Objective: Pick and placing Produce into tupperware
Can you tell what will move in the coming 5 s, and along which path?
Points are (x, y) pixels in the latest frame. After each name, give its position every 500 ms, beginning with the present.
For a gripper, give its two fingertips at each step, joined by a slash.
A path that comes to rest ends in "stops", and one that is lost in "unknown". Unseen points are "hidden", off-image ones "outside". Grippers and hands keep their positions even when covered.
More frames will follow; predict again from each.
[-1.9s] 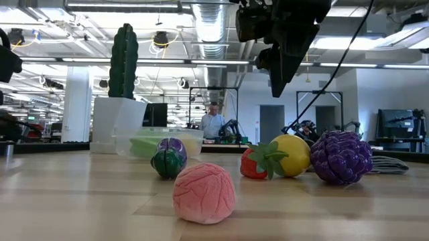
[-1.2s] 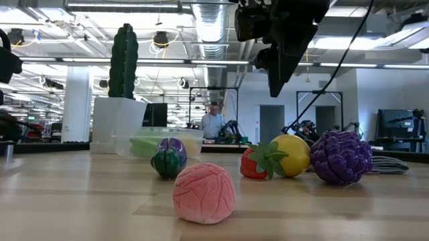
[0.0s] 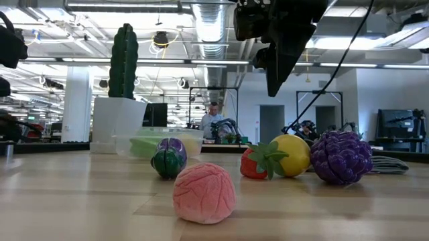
red plush fruit with green stem: hidden hidden hidden hidden hidden hidden hidden (77, 70) (117, 72) (143, 82) (160, 108)
robot's left gripper: outside outside outside outside outside outside outside (92, 70)/(90, 63) (123, 75)/(124, 72) (147, 82)/(149, 80) (164, 111)/(166, 110)

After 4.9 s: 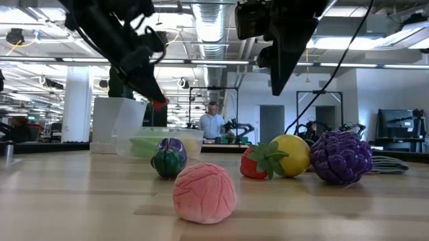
red plush fruit with green stem: (158, 104) (167, 125) hidden hidden hidden hidden hidden hidden hidden hidden hidden
robot's left gripper: (162, 104)/(164, 103) (170, 127)/(171, 126) (170, 126)/(173, 126) (171, 94)/(173, 88) (152, 56)/(152, 49) (144, 56)/(143, 48) (140, 57)/(139, 49) stops
robot's right gripper: (283, 77)/(276, 94) (289, 74)/(280, 92) (288, 74)/(280, 92) (302, 76)/(292, 93) (328, 48)/(314, 76) (374, 48)/(336, 89) (374, 91)/(322, 111) (357, 94)/(305, 113) (376, 139)/(315, 149) (371, 147)/(311, 155) (370, 155)/(315, 160)

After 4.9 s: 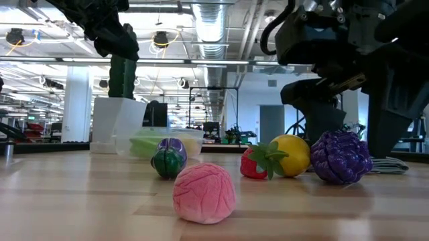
purple toy grapes: (341, 157) (336, 156) (334, 156) (333, 156) (333, 156) (335, 156) (342, 156) (367, 126) (324, 61) (262, 27) (218, 27)
red toy strawberry with large leaves: (262, 161) (254, 160) (251, 160) stops
yellow toy lemon: (290, 156) (284, 155) (281, 155) stops
robot's right gripper: (371, 152)/(315, 158) (355, 163)/(306, 166) (362, 175)/(313, 177) (356, 177)/(319, 179) (355, 178)/(322, 180) (354, 178)/(325, 181) (354, 171)/(325, 176) (397, 145)/(357, 167) (332, 37)/(310, 84) outside/(234, 28) (207, 14)/(208, 41)

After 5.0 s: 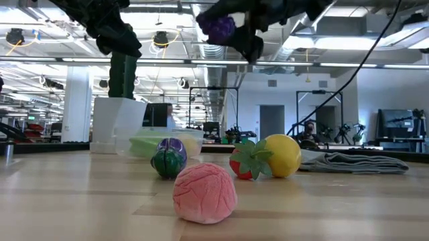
purple toy grapes: (218, 27) (208, 47) (185, 83) (161, 108) (151, 120) (149, 119) (135, 136) (131, 141) stops
robot's left gripper: (141, 55)/(141, 47) (148, 47)/(148, 38) (153, 37)/(153, 27) (144, 19)/(144, 8) (135, 8)/outside (134, 10)/outside (134, 12)/outside (129, 20)/(128, 7) (123, 20)/(118, 5) (123, 21)/(117, 4) (138, 49)/(128, 35)
robot's right gripper: (207, 14)/(208, 41) (199, 37)/(205, 55) (171, 78)/(180, 93) (148, 104)/(160, 116) (137, 120)/(150, 130) (136, 117)/(148, 128) (130, 109)/(149, 127) (150, 72)/(162, 91) (193, 44)/(197, 65) (228, 42)/(230, 65) (263, 26)/(264, 53)

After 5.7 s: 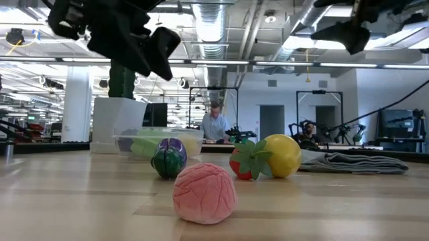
purple and green toy eggplant: (169, 158) (169, 158) (169, 158) (167, 159) (165, 159) (160, 159) (154, 160) (155, 160) (171, 145) (191, 114) (184, 101)
robot's left gripper: (169, 77)/(149, 74) (176, 101)/(147, 105) (183, 101)/(150, 109) (190, 120)/(154, 132) (185, 153)/(146, 163) (181, 157)/(140, 166) (167, 160)/(135, 166) (166, 160)/(138, 165) (179, 151)/(155, 155) (212, 109)/(198, 110) (180, 103)/(169, 102)
robot's right gripper: (313, 5)/(311, 37) (329, 10)/(325, 41) (340, 10)/(334, 42) (348, 4)/(339, 38) outside/(343, 35) stops

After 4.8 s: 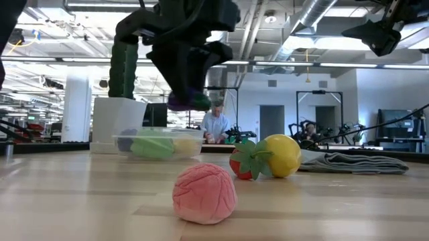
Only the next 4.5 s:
purple and green toy eggplant: (188, 100) (178, 103) (171, 105) (179, 107) (178, 113) (174, 120) (173, 124) (170, 130) (168, 135) (168, 135)
robot's left gripper: (195, 103)/(183, 102) (176, 100)/(167, 100) (172, 108)/(166, 107) (181, 109)/(177, 108) (184, 110)/(180, 108) (180, 119)/(176, 118) (176, 127)/(172, 126) (177, 128)/(172, 125) (172, 124)/(166, 121) (166, 92)/(162, 86)
robot's right gripper: outside/(343, 35) outside/(342, 35) outside/(342, 35) (352, 1)/(342, 36) (350, 2)/(341, 36) (350, 2)/(341, 36) (350, 2)/(341, 37) (350, 3)/(341, 37) (349, 7)/(341, 40) (343, 13)/(338, 42)

